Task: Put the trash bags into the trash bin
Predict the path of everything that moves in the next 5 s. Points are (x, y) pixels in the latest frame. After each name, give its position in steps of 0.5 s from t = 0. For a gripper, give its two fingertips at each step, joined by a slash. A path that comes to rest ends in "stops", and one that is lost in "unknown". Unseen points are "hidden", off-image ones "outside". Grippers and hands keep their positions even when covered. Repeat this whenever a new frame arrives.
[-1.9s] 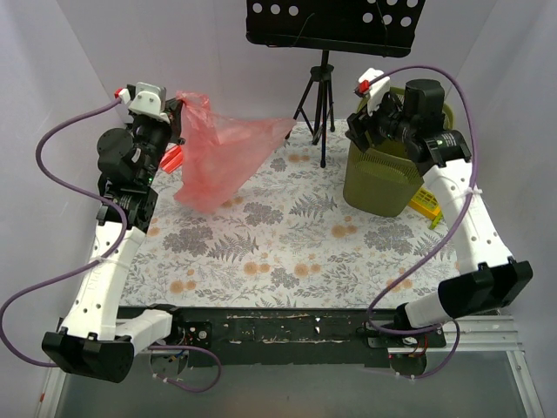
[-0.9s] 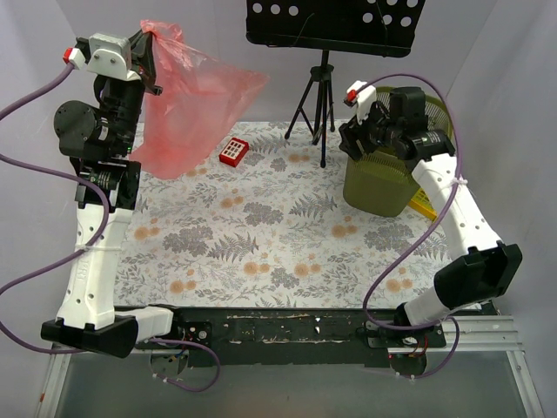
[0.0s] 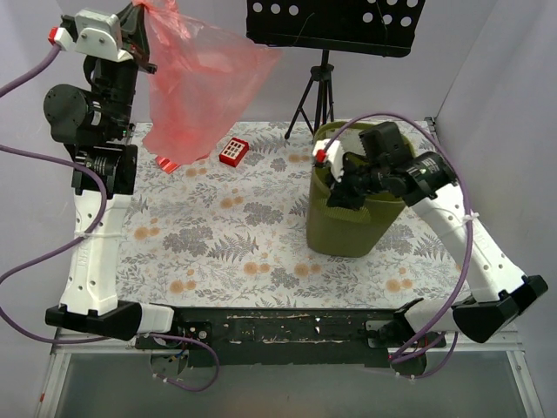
translucent pink trash bag: (198, 83) (181, 49) (223, 66) (313, 76) (333, 114) (310, 140) (287, 166) (286, 169) stops
olive green mesh trash bin: (357, 190) (283, 191) stops
robot's left gripper: outside outside outside outside (277, 76)/(279, 78) (251, 96)/(253, 99) (240, 115)/(243, 118) (258, 125)/(260, 127) (255, 115)/(257, 117) stops
robot's right gripper: (327, 201)/(327, 201) (275, 227)/(274, 218) (336, 162)/(354, 133) (416, 118)/(449, 107) (428, 99)/(463, 90) (419, 61)/(457, 44) (388, 90)/(418, 62) (356, 135)/(370, 105) (321, 159)/(325, 124) (321, 181)/(322, 144) (331, 160)/(335, 141)

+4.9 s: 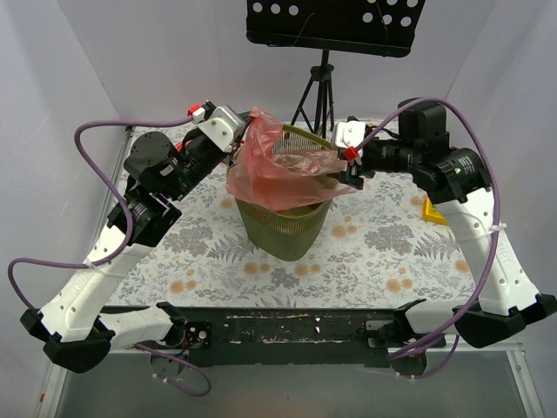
translucent pink trash bag: (283, 170) (291, 170) (306, 170) (288, 163) (286, 151) (284, 158) (279, 160) (277, 159) (278, 158) (280, 157) (282, 155)
robot's left gripper: (253, 112)/(255, 114) (254, 126)/(257, 128) (264, 129)/(266, 131) (220, 116)/(221, 118) (221, 134)/(222, 136) (221, 160)/(222, 161) (215, 180)/(216, 182) (201, 167)/(215, 194) (225, 132)/(234, 159) (232, 143)/(236, 161) (239, 152)/(241, 166)
robot's right gripper: (326, 173)/(330, 142) (341, 137)/(341, 137) (347, 134)/(347, 134) (333, 123)/(333, 123) (339, 132)/(339, 132) (335, 165)/(335, 165) (338, 178)/(344, 173) (356, 153)/(366, 141) (318, 146)/(324, 131) (319, 134)/(319, 134) (323, 125)/(323, 125)

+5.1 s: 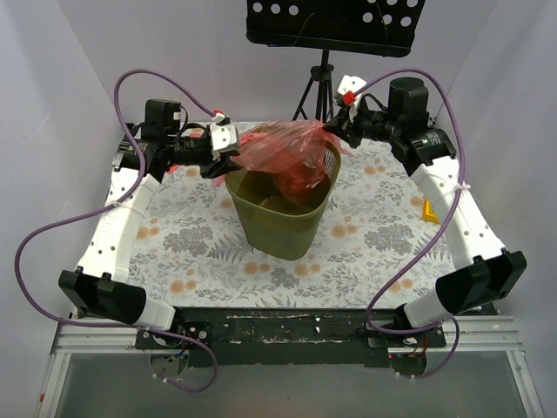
translucent pink trash bag: (283, 155) (280, 159) (277, 159) (280, 160) (292, 163) (293, 163) (289, 165) (283, 164) (278, 163) stops
robot's left gripper: (240, 155)/(242, 167) (240, 166)/(240, 169) (236, 151)/(237, 153) (227, 148)/(234, 170) (257, 139)/(259, 159) (266, 168)/(266, 170) (265, 173)/(265, 175) (261, 165)/(261, 168) (255, 166)/(255, 169) (253, 167)/(253, 170) (247, 170)/(247, 172)
robot's right gripper: (324, 126)/(324, 126) (326, 138)/(328, 133) (311, 150)/(313, 142) (316, 164)/(316, 164) (318, 188)/(318, 188) (319, 188)/(321, 178) (295, 171)/(297, 144) (295, 190)/(293, 170) (294, 180)/(295, 159) (294, 189)/(295, 169) (295, 180)/(295, 179)

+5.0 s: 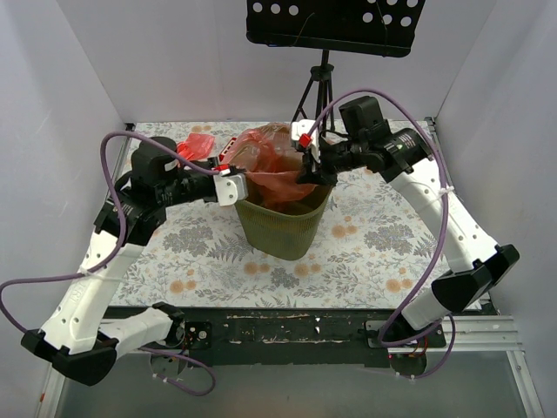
translucent pink trash bag: (274, 164) (283, 170) (285, 176) (286, 178) (285, 178) (282, 176) (279, 169) (280, 169) (282, 168) (287, 165) (290, 164)
olive green mesh trash bin: (282, 191) (282, 191) (283, 192) (283, 192) (282, 191) (280, 189) (278, 184) (278, 184) (280, 183) (286, 180) (289, 178)
robot's left gripper: (246, 170)/(246, 172) (243, 205)/(243, 208) (230, 220)/(230, 223) (222, 209)/(224, 211) (212, 140)/(238, 148) (199, 148)/(216, 139) (208, 147)/(221, 141) (217, 151)/(227, 147) (224, 158)/(236, 153) (234, 163)/(243, 161) (237, 152)/(240, 151)
robot's right gripper: (295, 180)/(295, 180) (309, 218)/(309, 218) (310, 226)/(310, 226) (305, 227)/(305, 227) (300, 232)/(300, 232) (292, 236)/(292, 229) (290, 236)/(291, 216) (295, 235)/(297, 214) stops

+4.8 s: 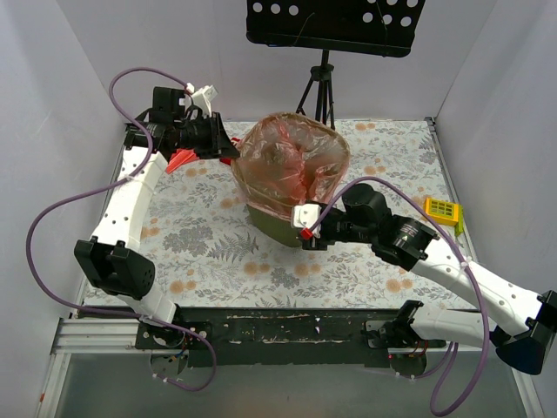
robot's left gripper: (236, 154)/(240, 154) (239, 155)/(243, 154) (228, 162)/(245, 159) (232, 204)/(243, 201) (245, 196)/(251, 196) (255, 198)/(260, 198) (257, 197)/(258, 197) (238, 195)/(239, 195) (242, 204)/(243, 204) stops
robot's right gripper: (295, 235)/(297, 214) (296, 234)/(298, 213) (293, 230)/(294, 212) (288, 223)/(289, 205) (284, 215)/(285, 206) (270, 215)/(270, 215) (265, 222)/(265, 222) (277, 229)/(277, 220) (286, 237)/(286, 229) (305, 245)/(305, 235) (328, 194)/(332, 180)

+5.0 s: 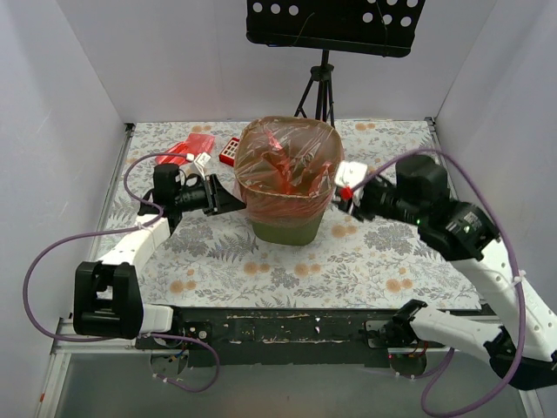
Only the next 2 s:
robot's left gripper: (242, 206)/(245, 205) (220, 203)/(226, 202) (222, 200)/(227, 200) (213, 189)/(225, 189) (181, 165)/(208, 162)
robot's right gripper: (330, 201)/(335, 187) (275, 173)/(275, 173) (285, 202)/(285, 199) (282, 194)/(286, 178) (293, 156)/(313, 138)

